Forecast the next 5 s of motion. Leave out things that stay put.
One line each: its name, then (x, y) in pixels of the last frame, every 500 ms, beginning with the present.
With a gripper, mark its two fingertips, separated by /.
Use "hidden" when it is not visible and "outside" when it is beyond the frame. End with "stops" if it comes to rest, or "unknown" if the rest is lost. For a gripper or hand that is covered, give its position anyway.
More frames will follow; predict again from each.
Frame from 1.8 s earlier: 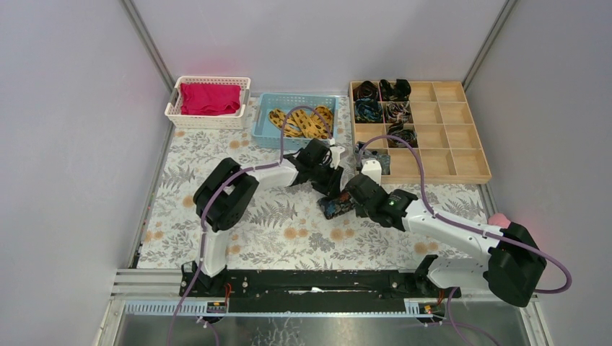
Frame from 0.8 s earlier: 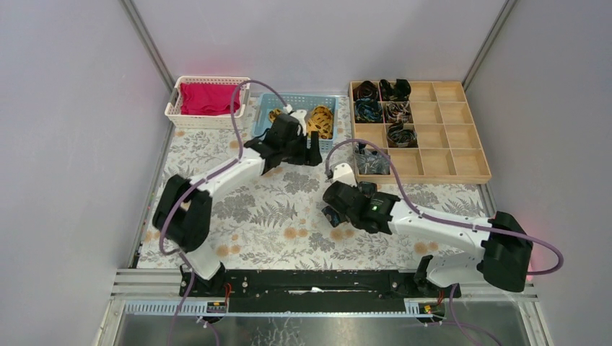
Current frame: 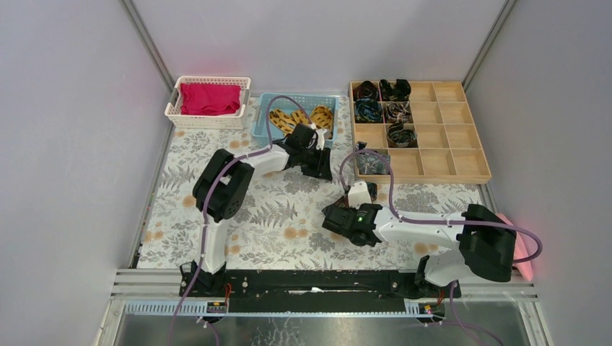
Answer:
robot's left gripper: (322, 175)/(331, 177) (334, 185)/(341, 186) (333, 188)/(340, 190) (321, 163)/(341, 170) (339, 175)/(355, 194) (329, 179)/(343, 199) (334, 183)/(348, 203) (336, 186)/(350, 205) (336, 194)/(349, 213) stops
robot's right gripper: (369, 222)/(369, 222) (368, 218)/(368, 218) (355, 206)/(355, 206) (360, 196)/(363, 196) (370, 200)/(375, 200) (367, 205)/(377, 205) (366, 205)/(378, 204) (363, 205)/(375, 204) (354, 215)/(366, 211) (329, 227)/(342, 218) (317, 225)/(326, 216)

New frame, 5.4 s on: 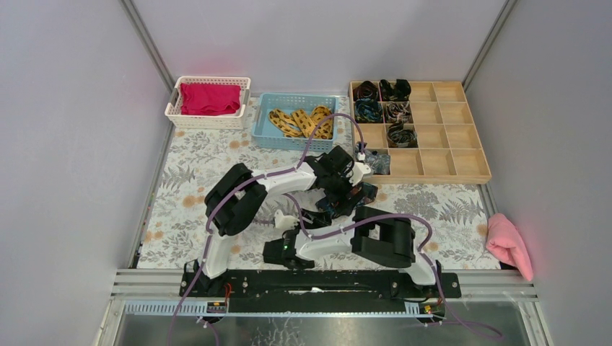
robot's right gripper: (321, 221)/(329, 211) (328, 211)/(334, 200) (337, 205)/(341, 197) (342, 201)/(344, 198) (339, 200)/(341, 198) (323, 208)/(325, 205) (313, 212)/(317, 207) (316, 211)/(323, 199) (329, 205)/(334, 196) (333, 201)/(335, 197) (325, 204)/(327, 201)

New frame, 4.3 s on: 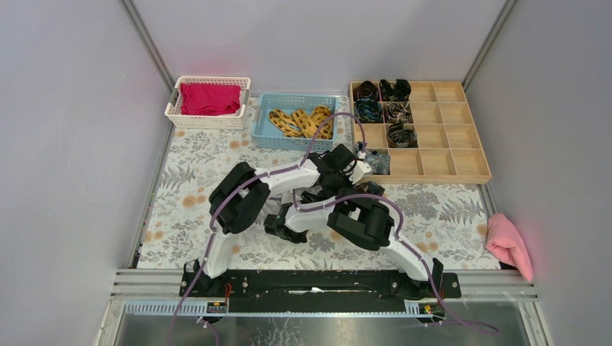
dark floral tie: (351, 197) (350, 197) (349, 196) (348, 196) (346, 194) (345, 193) hidden (335, 200) (339, 207) (343, 218) (344, 221)
robot's left gripper: (332, 190)/(344, 207) (332, 190)/(344, 208) (333, 191)/(342, 204) (332, 190)/(341, 202) (333, 188)/(343, 202) (327, 140)/(346, 152) (273, 133)/(299, 135) (276, 162)/(299, 165) (294, 179)/(318, 189) (308, 186)/(329, 200) (316, 193)/(337, 204)
robot's right gripper: (332, 202)/(336, 196) (329, 201)/(330, 199) (320, 207)/(327, 195) (330, 203)/(334, 196) (335, 199)/(337, 196) (333, 201)/(336, 198) (315, 208)/(320, 205) (319, 204)/(324, 204) (325, 204)/(328, 206) (333, 215)/(334, 218) (335, 220)/(336, 223)

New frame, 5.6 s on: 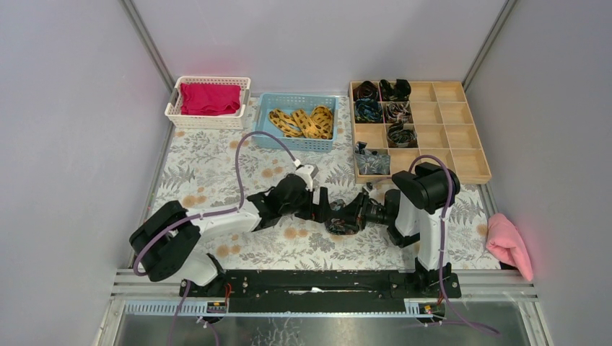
dark floral tie: (342, 220) (340, 218) (338, 218) (335, 221) (331, 225) (323, 225) (317, 219) (311, 219) stops
robot's left gripper: (312, 207)/(333, 212) (316, 213)/(334, 210) (324, 216)/(339, 209) (325, 214)/(337, 206) (326, 218)/(335, 206) (323, 215)/(329, 202) (323, 207)/(326, 202) (322, 208)/(324, 204) (317, 205)/(322, 202) (315, 209)/(319, 208) (318, 212)/(321, 211)
robot's right gripper: (332, 217)/(333, 220) (330, 212)/(330, 215) (328, 210)/(328, 213) (319, 210)/(320, 213) (316, 213)/(317, 216) (310, 215)/(311, 217) (308, 214)/(309, 216) (307, 217)/(307, 221) (305, 218)/(306, 219) (304, 223)/(310, 228) (318, 227)/(331, 228)

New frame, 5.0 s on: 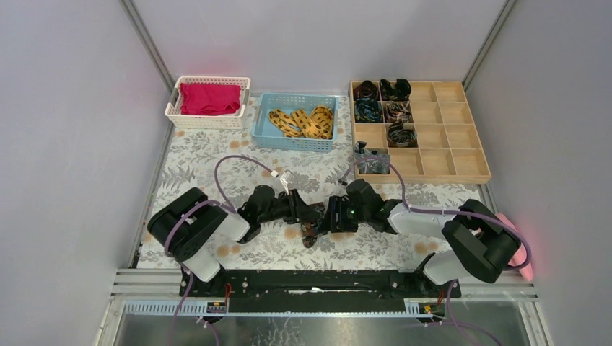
dark floral tie: (312, 225) (314, 227) (314, 231) (313, 227) (311, 222) (310, 220) (313, 213) (315, 206) hidden hidden hidden
robot's left gripper: (317, 213)/(320, 213) (316, 217)/(316, 217) (316, 217)/(316, 217) (317, 217)/(317, 217) (317, 217)/(317, 217) (315, 215)/(315, 215) (320, 189)/(326, 189) (302, 156)/(304, 156) (280, 151)/(280, 151) (295, 159)/(295, 159) (297, 159)/(297, 159)
robot's right gripper: (320, 229)/(331, 229) (333, 234)/(347, 232) (317, 247)/(338, 236) (306, 238)/(329, 225) (297, 235)/(321, 223) (308, 229)/(315, 226) (312, 225)/(320, 224) (327, 224)/(334, 222) (355, 194)/(364, 194) (412, 162)/(420, 165) (406, 161)/(413, 161)

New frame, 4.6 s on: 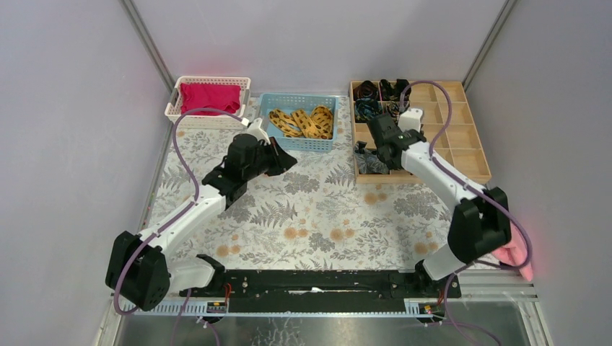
dark floral tie: hidden hidden (406, 168) (404, 167) (401, 167) (394, 171) (388, 176) stops
wooden compartment tray: (418, 131) (418, 131) (418, 131) (418, 131) (417, 133) (415, 140) (413, 147) stops
robot's right gripper: (410, 156)/(419, 157) (407, 165)/(415, 165) (407, 162)/(414, 161) (407, 161)/(414, 160) (403, 169)/(409, 168) (387, 182)/(399, 182) (379, 181)/(406, 184) (391, 167)/(401, 169) (390, 172)/(390, 172) (387, 181)/(387, 181) (380, 162)/(401, 167)

